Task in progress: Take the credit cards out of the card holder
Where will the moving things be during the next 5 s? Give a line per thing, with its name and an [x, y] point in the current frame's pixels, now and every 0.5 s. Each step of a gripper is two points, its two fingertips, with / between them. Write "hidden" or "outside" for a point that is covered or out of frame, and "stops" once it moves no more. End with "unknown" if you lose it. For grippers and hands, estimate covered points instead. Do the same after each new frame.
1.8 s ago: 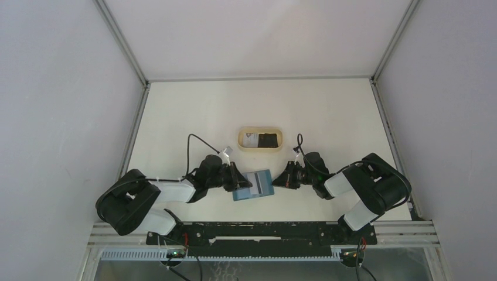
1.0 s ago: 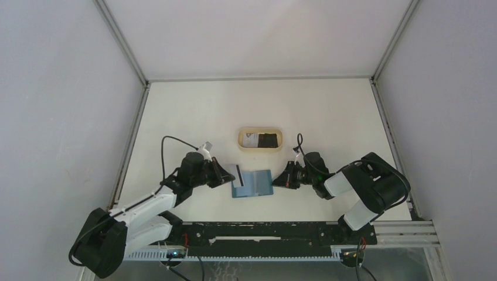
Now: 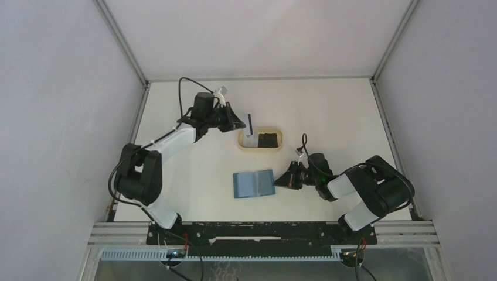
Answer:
blue card holder: [254, 184] [255, 184] [256, 184] [256, 184] [256, 179] [249, 185] [241, 191] [257, 174] [251, 179] [252, 178] [258, 171]
white card with black stripe: [245, 125] [248, 137] [250, 141] stops
robot's left gripper: [245, 126]/[245, 126] [249, 139]/[249, 139] [246, 140]/[247, 140] [232, 131]/[239, 130] [222, 130]/[232, 128] [224, 152]/[233, 150] [223, 156]/[232, 154] [221, 156]/[230, 154] [221, 157]/[231, 154] [221, 159]/[231, 157] [227, 160]/[235, 158]
robot's right gripper: [274, 182]/[274, 182] [275, 182]/[275, 182] [275, 181]/[275, 181] [276, 182]/[276, 182] [273, 170]/[273, 170] [261, 175]/[261, 175] [247, 183]/[247, 183] [270, 168]/[270, 168] [260, 171]/[260, 171] [250, 180]/[250, 180] [265, 162]/[265, 162]

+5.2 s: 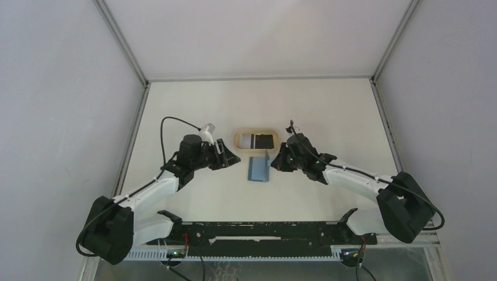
robot's left gripper: [231, 161]/[240, 159] [252, 163]/[259, 161] [266, 165]/[273, 163] [265, 174]/[272, 171] [268, 172]/[275, 169] stops
robot's right gripper: [273, 164]/[273, 164] [285, 176]/[285, 176] [283, 176]/[283, 176] [283, 174]/[283, 174] [283, 173]/[283, 173] [279, 174]/[286, 175] [284, 173]/[289, 174] [285, 174]/[290, 176] [283, 174]/[289, 176] [283, 171]/[283, 171] [282, 171]/[282, 171]

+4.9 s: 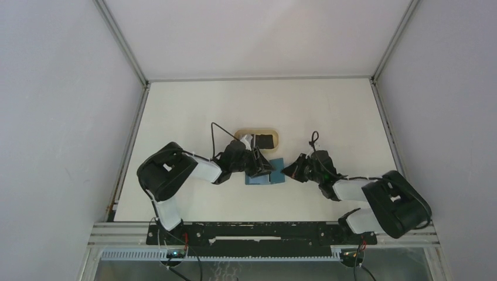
blue card holder: [265, 172] [267, 172] [265, 157] [264, 153] [263, 154] [263, 153] [268, 147] [289, 143] [291, 155] [293, 164] [292, 166]
black credit card: [276, 171] [275, 167] [273, 154] [273, 149] [273, 148] [273, 148] [266, 150] [255, 150] [257, 143] [260, 143] [262, 140]
robot's left gripper: [269, 172]/[275, 169] [269, 166]/[274, 163] [267, 150]/[269, 147] [266, 149]/[267, 149] [267, 150]/[267, 150] [267, 150]/[267, 150] [264, 154]/[264, 154] [250, 154]/[250, 154] [254, 145]/[254, 145] [257, 143]/[257, 143] [260, 136]/[260, 136]
robot's right gripper: [282, 171]/[282, 171] [279, 166]/[279, 166] [278, 151]/[278, 151] [281, 146]/[281, 146] [281, 145]/[281, 145] [281, 144]/[281, 144] [288, 141]/[288, 141] [304, 139]/[304, 139] [305, 151]/[305, 151] [305, 159]/[305, 159] [304, 161]/[304, 161]

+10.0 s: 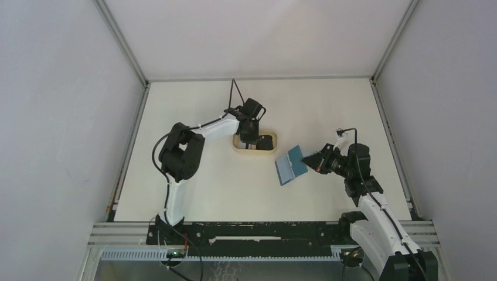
blue card holder: [291, 165] [291, 165] [291, 166] [292, 166] [292, 169] [297, 173] [298, 173] [298, 173] [298, 173] [297, 173] [278, 174]
robot's left gripper: [255, 143]/[255, 143] [255, 142]/[255, 142] [253, 142]/[258, 141] [253, 142]/[258, 141] [252, 131]/[259, 131] [229, 122]/[247, 120] [219, 132]/[236, 130] [209, 137]/[227, 136] [195, 135]/[212, 131] stops
robot's right gripper: [302, 159]/[302, 159] [302, 159]/[302, 159] [302, 159]/[302, 159] [302, 159]/[302, 159] [301, 159]/[303, 160] [297, 161]/[302, 162] [298, 160]/[308, 163] [296, 160]/[309, 165] [309, 156]/[323, 166] [312, 157]/[323, 172] [288, 159]/[299, 173]

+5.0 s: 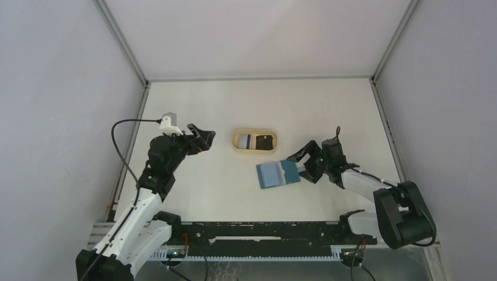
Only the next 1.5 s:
robot's right gripper: [289, 159]/[300, 173] [291, 142]/[304, 152] [307, 137]/[322, 147] [307, 138]/[323, 147]

